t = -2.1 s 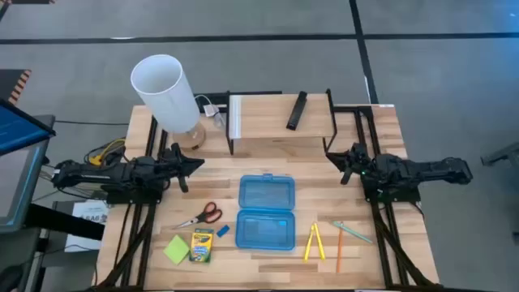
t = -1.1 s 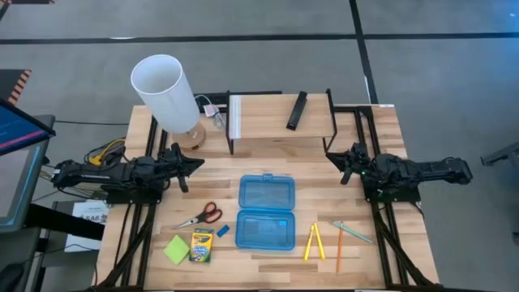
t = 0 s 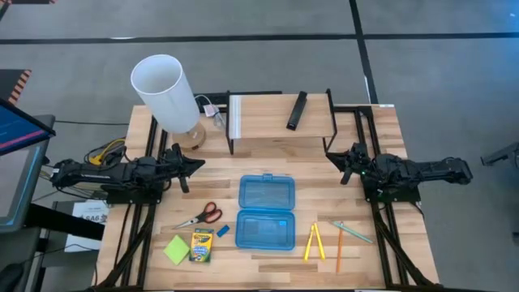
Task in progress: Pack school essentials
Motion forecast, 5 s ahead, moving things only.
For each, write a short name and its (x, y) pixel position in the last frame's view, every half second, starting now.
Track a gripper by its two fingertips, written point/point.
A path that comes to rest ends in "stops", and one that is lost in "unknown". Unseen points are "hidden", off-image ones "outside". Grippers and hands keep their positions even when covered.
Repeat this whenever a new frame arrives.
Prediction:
robot's right gripper: (326, 155)/(327, 153) (326, 155)/(327, 153) (326, 155)/(327, 153) (327, 151)/(328, 149) (329, 149)/(330, 147) (327, 149)/(328, 147) (311, 172)/(311, 170) (316, 206)/(317, 202) (332, 227)/(335, 217) (337, 226)/(341, 217) (336, 227)/(340, 218)

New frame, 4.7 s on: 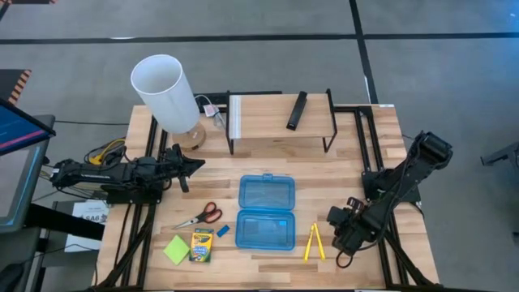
robot's right gripper: (336, 229)/(340, 219) (336, 226)/(339, 218) (336, 223)/(337, 222) (333, 221)/(334, 221) (290, 214)/(290, 213) (259, 222)/(259, 221) (255, 227)/(255, 225) (249, 225)/(249, 222) (249, 227)/(249, 220) (249, 234)/(248, 227) (255, 227)/(254, 220)

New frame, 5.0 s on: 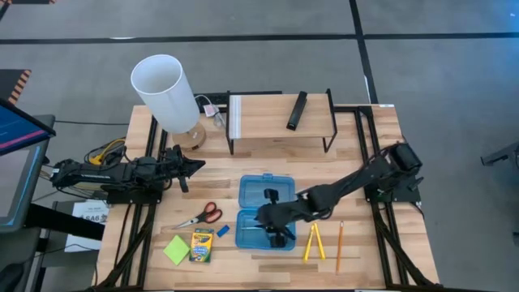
robot's left gripper: (205, 163)/(205, 163) (205, 163)/(205, 163) (206, 166)/(206, 166) (207, 171)/(207, 171) (207, 173)/(207, 173) (207, 172)/(207, 172) (205, 170)/(205, 170) (202, 170)/(202, 170) (203, 178)/(203, 178) (198, 201)/(198, 205) (180, 218)/(178, 226)
robot's right gripper: (255, 227)/(254, 220) (252, 223)/(252, 216) (252, 224)/(251, 216) (252, 226)/(251, 219) (254, 226)/(252, 218) (271, 211)/(270, 204) (273, 210)/(272, 203) stops

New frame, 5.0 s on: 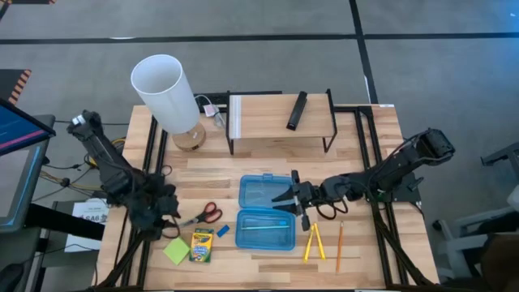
green sticky note pad: (176, 249) (176, 249) (177, 250) (178, 251) (177, 251) (177, 249) (184, 239) (217, 225) (243, 227) (248, 228) (252, 230)
robot's left gripper: (180, 218)/(178, 226) (179, 229)/(176, 238) (185, 237)/(180, 247) (186, 239)/(181, 249) (184, 241)/(182, 245) (179, 241)/(179, 241) (179, 235)/(179, 235) (214, 221)/(214, 221) (244, 221)/(244, 221) (254, 221)/(253, 225) (244, 209)/(242, 216)

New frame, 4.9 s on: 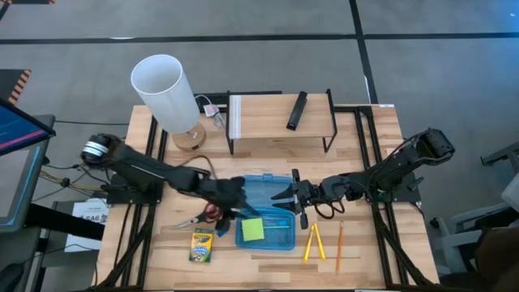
robot's left gripper: (248, 211)/(246, 218) (220, 197)/(219, 203) (211, 191)/(211, 196) (206, 191)/(207, 196) (193, 187)/(195, 192) (192, 192)/(194, 196) (208, 201)/(210, 207) (209, 208)/(210, 214) stops

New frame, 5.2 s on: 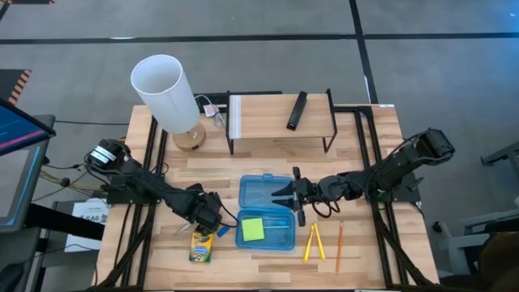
red and black scissors: (200, 217) hidden hidden hidden hidden hidden hidden hidden hidden hidden (246, 225)
robot's left gripper: (207, 206)/(210, 214) (208, 206)/(210, 213) (209, 206)/(209, 208) (207, 206)/(207, 206) (210, 202)/(210, 208) (211, 202)/(212, 209) (213, 205)/(213, 208) (213, 204)/(213, 205) (213, 205)/(213, 205) (220, 204)/(220, 204) (254, 215)/(254, 215)
robot's right gripper: (272, 202)/(272, 195) (272, 202)/(272, 195) (272, 201)/(272, 195) (272, 201)/(272, 194) (272, 200)/(271, 193) (272, 200)/(272, 193) (272, 200)/(272, 193) (272, 200)/(271, 193) (272, 200)/(271, 193) (272, 200)/(272, 193) (282, 194)/(282, 187)

